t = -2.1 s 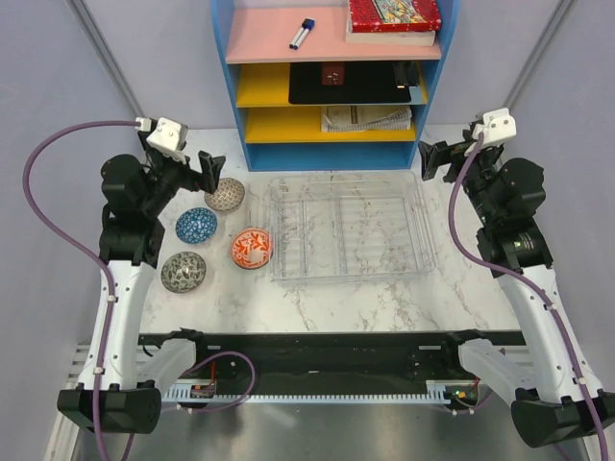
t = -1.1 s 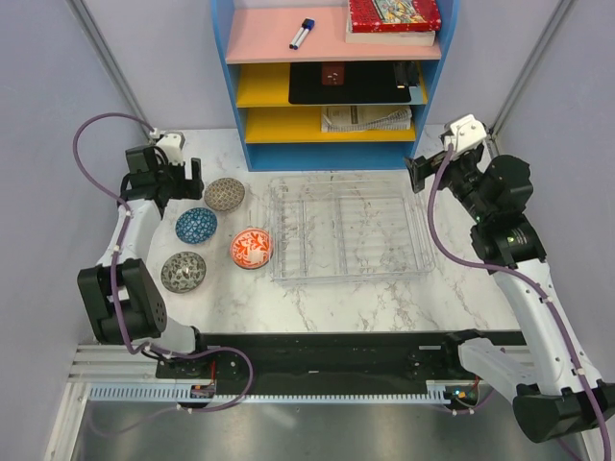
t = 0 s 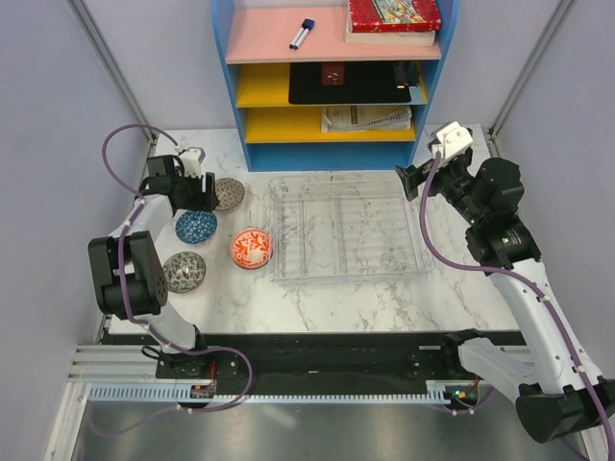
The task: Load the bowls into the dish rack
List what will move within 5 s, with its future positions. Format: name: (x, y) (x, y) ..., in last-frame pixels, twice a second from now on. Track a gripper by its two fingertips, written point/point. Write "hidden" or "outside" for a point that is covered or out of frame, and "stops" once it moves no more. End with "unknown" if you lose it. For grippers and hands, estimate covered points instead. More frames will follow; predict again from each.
orange floral bowl: (251, 248) (251, 248) (251, 248) (251, 248) (247, 246) (244, 240) (242, 237) (240, 235) (240, 223) (250, 204) (293, 201)
robot's left gripper: (198, 199)/(219, 202) (220, 207)/(236, 220) (235, 228)/(246, 238) (240, 236)/(242, 238) (240, 234)/(240, 234) (236, 226)/(236, 226) (229, 224)/(229, 224) (230, 223)/(230, 223) (226, 218)/(226, 218) (242, 186)/(242, 186) (286, 184)/(286, 184)
robot's right gripper: (397, 166)/(431, 142) (396, 168)/(430, 144) (395, 169)/(429, 145) (395, 169)/(429, 145) (395, 170)/(429, 146) (394, 171)/(427, 147) (393, 171)/(426, 147) (391, 173)/(423, 148) (390, 174)/(421, 149) (355, 181)/(374, 162) (325, 184)/(330, 182)

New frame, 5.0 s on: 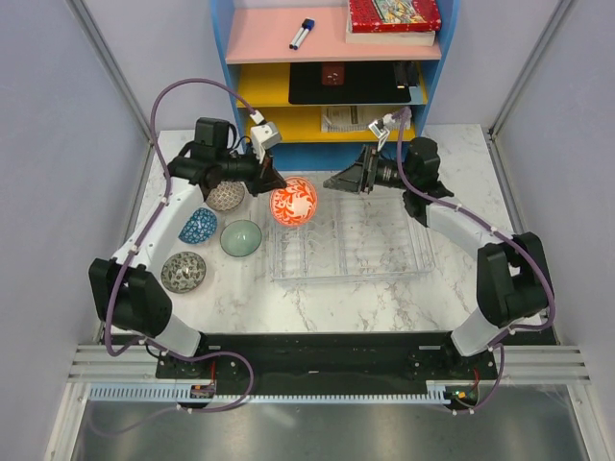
orange floral bowl: (293, 201) (303, 196) (305, 196) (307, 196) (310, 202) (328, 190) (336, 189) hidden hidden hidden hidden
robot's left gripper: (286, 184)/(286, 184) (297, 178)/(297, 178) (299, 177)/(299, 177) (299, 178)/(299, 178) (292, 167)/(307, 191) (241, 172)/(261, 188) (211, 193)/(233, 204) (213, 197)/(234, 209) stops
robot's right gripper: (325, 184)/(330, 182) (315, 197)/(319, 196) (314, 199)/(315, 199) (315, 200)/(315, 201) (316, 204)/(321, 206) (331, 190)/(347, 185) (337, 203)/(355, 186) (333, 212)/(349, 192) (339, 200)/(356, 180) (332, 209)/(345, 186) (328, 215)/(339, 192)

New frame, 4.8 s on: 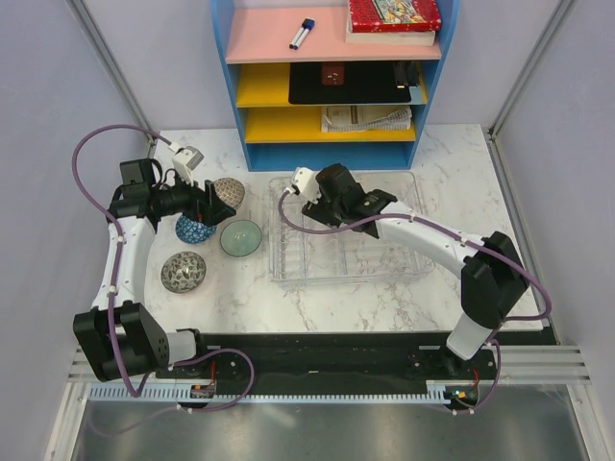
robot's left gripper: (215, 199)/(235, 211) (215, 200)/(235, 212) (216, 201)/(236, 212) (216, 201)/(236, 213) (217, 202)/(236, 213) (217, 202)/(236, 213) (217, 202)/(236, 213) (217, 202)/(236, 213) (217, 202)/(236, 213) (217, 202)/(236, 214) (212, 220)/(233, 226)
robot's right gripper: (329, 213)/(341, 189) (326, 222)/(335, 199) (323, 224)/(327, 200) (322, 227)/(324, 197) (313, 226)/(315, 194) (315, 219)/(322, 188) (318, 217)/(326, 188) (319, 216)/(325, 192) (317, 221)/(319, 197) (319, 227)/(320, 195) (321, 223)/(325, 187)

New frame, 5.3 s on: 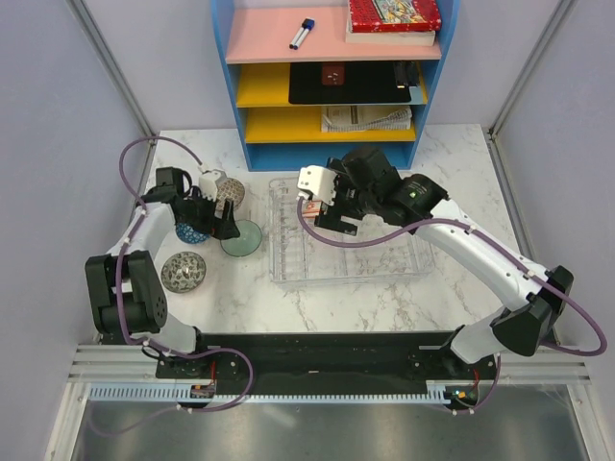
pale green bowl: (241, 238) (241, 239) (242, 242) (237, 225) (262, 213) (273, 213) (276, 210) (278, 209) (277, 209) (276, 210) (287, 211)
robot's left gripper: (218, 225)/(239, 234) (225, 233)/(245, 242) (234, 240)/(234, 240) (227, 211)/(227, 211) (260, 200)/(260, 200) (269, 197)/(269, 197) (271, 192)/(271, 192) (271, 192)/(271, 192) (271, 191)/(271, 191) (271, 191)/(271, 191) (260, 174)/(281, 200)
robot's right gripper: (333, 220)/(341, 183) (338, 228)/(345, 192) (331, 228)/(341, 193) (313, 218)/(328, 191) (296, 213)/(303, 202) (295, 211)/(297, 205) (295, 210)/(294, 207) (296, 211)/(295, 209) (293, 210)/(291, 209) (292, 210)/(290, 209) (290, 220)/(296, 217)

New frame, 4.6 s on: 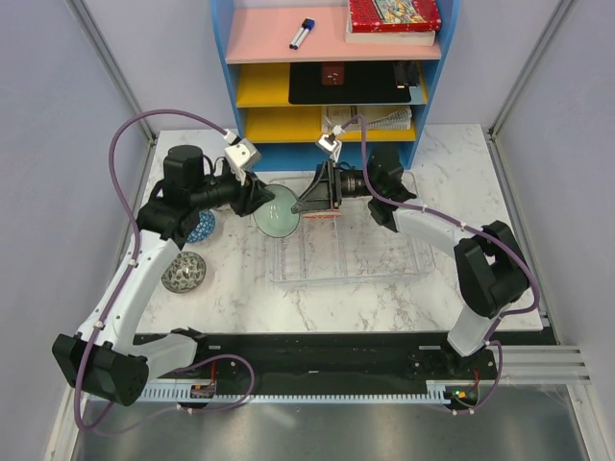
pale green bowl: (276, 211) (291, 211) (322, 221) (331, 233) hidden hidden hidden hidden hidden (322, 236) (322, 236)
robot's left gripper: (268, 186)/(275, 195) (254, 174)/(276, 198) (221, 198)/(245, 213) stops
robot's right gripper: (292, 211)/(290, 210) (292, 218)/(300, 212) (333, 232)/(343, 208) (341, 248)/(347, 221) (330, 266)/(332, 240) (328, 244)/(332, 216) (328, 246)/(330, 219) (325, 251)/(327, 224) (324, 254)/(324, 228) (324, 254)/(322, 227) (316, 245)/(316, 211)

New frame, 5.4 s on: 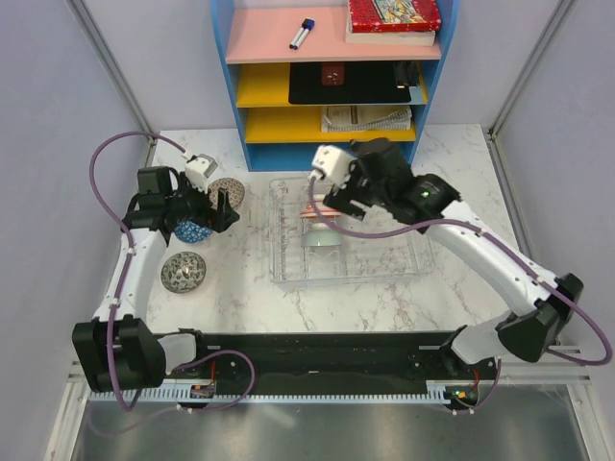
brown lattice-patterned bowl: (225, 194) (225, 194) (225, 194) (225, 194) (226, 193) (229, 184) (253, 187) (294, 211) (306, 216) stops
robot's left gripper: (213, 204)/(238, 216) (205, 198)/(231, 207) (205, 204)/(230, 212) (201, 184)/(227, 193) (215, 192)/(216, 193) (214, 185)/(214, 185) (254, 169)/(254, 169) (296, 195)/(296, 195) (304, 196)/(304, 196) stops
robot's right gripper: (346, 199)/(362, 164) (414, 198)/(444, 179) (428, 199)/(461, 185) (427, 197)/(461, 184) (424, 197)/(457, 184) (397, 171)/(428, 157) (351, 187)/(358, 182) (337, 195)/(336, 196) (324, 207)/(322, 209) stops

